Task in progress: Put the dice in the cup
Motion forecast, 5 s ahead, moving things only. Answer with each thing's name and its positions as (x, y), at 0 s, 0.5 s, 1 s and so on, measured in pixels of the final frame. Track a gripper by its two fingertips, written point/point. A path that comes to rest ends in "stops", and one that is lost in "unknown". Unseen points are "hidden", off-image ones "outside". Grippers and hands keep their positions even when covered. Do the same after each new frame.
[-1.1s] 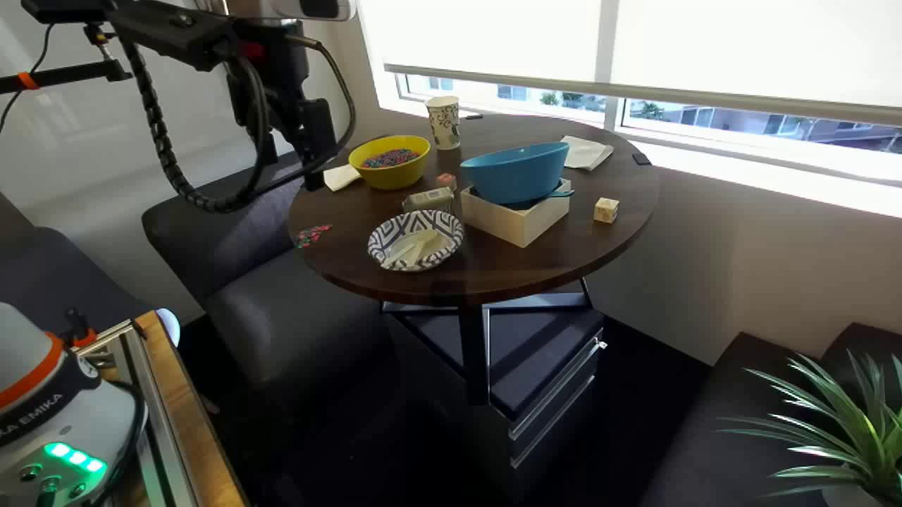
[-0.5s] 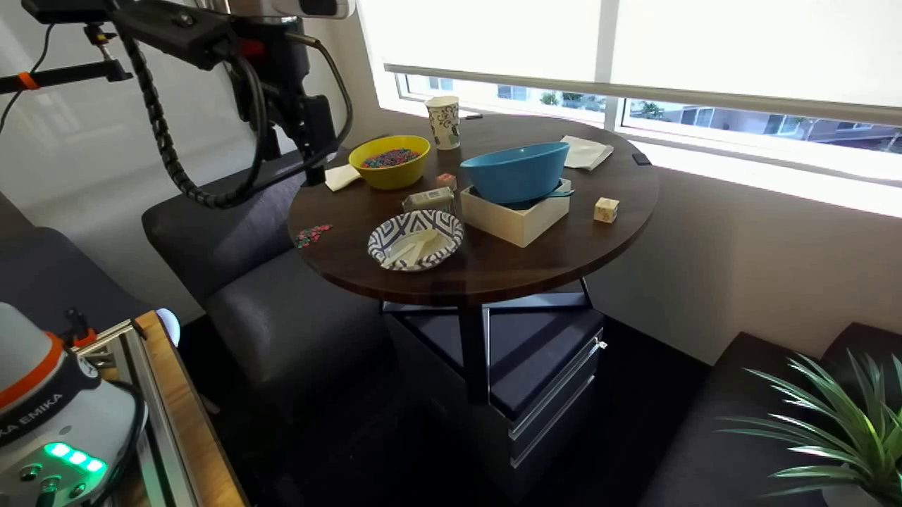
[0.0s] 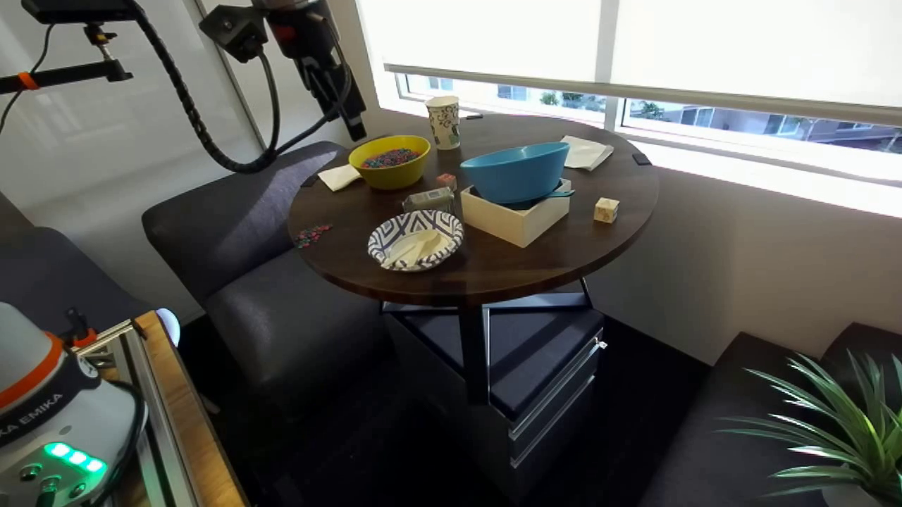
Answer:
gripper: (358, 139)/(333, 122) (372, 140)/(349, 126) (389, 129)/(359, 119) (411, 129)/(377, 118) (411, 127)/(377, 117) (434, 126)/(402, 116) (448, 148)/(417, 140) (455, 165)/(425, 157) (457, 178)/(428, 169) stops

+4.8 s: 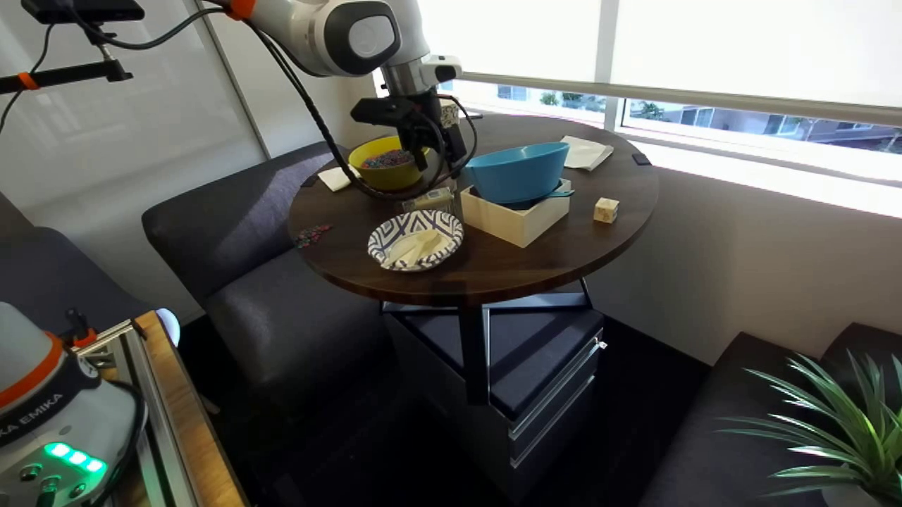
small pinkish wooden dice: (447, 183) (447, 183) (447, 183) (444, 175) (439, 149) (426, 112) (403, 70) (400, 60) (421, 64) (440, 97) hidden
gripper: (455, 177)/(424, 171) (461, 178)/(431, 170) (461, 187)/(431, 178) (451, 186)/(437, 181) (452, 185)/(441, 181) (434, 101)/(421, 97) (419, 84)/(406, 80) (400, 55)/(387, 55) (430, 64)/(418, 66) (443, 69)/(425, 73) (452, 64)/(423, 69)

